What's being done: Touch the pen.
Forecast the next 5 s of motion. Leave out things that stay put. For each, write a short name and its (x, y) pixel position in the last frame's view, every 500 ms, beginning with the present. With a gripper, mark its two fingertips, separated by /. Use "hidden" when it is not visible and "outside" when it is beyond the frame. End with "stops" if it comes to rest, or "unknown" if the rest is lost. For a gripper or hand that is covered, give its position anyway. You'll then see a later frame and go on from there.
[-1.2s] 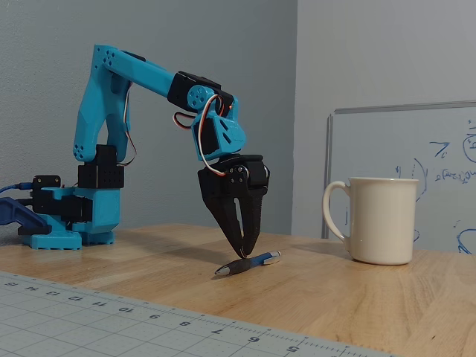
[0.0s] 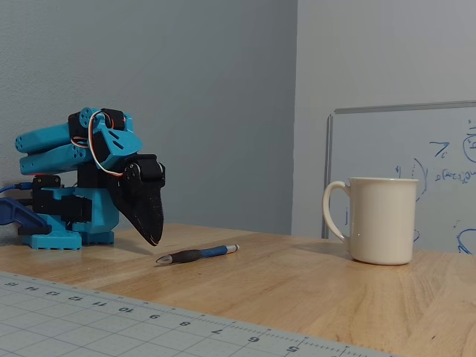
gripper: (156, 243)/(156, 243) (156, 243)/(156, 243) (156, 243)/(156, 243) (156, 243)/(156, 243) (156, 243)/(156, 243) (167, 222)/(168, 222) (177, 183)/(178, 183) (195, 204)/(195, 204) (182, 243)/(182, 243) (199, 248)/(199, 248) (200, 250)/(200, 250)

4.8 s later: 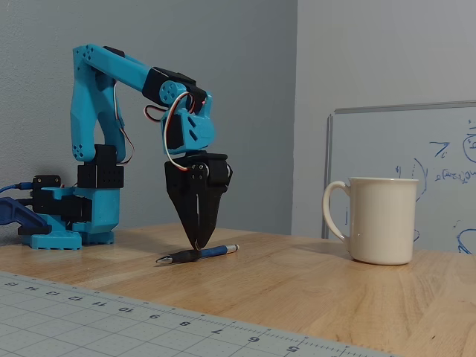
blue and black pen: (198, 254) (198, 254) (198, 254) (198, 254) (198, 254) (198, 254) (198, 254) (198, 254) (202, 255) (209, 257) (209, 257)
gripper: (200, 250)/(200, 250) (200, 250)/(200, 250) (188, 232)/(188, 232) (185, 238)/(186, 238) (196, 248)/(197, 248) (199, 244)/(199, 244) (193, 246)/(193, 246) (192, 247)/(192, 247) (184, 251)/(184, 251) stops

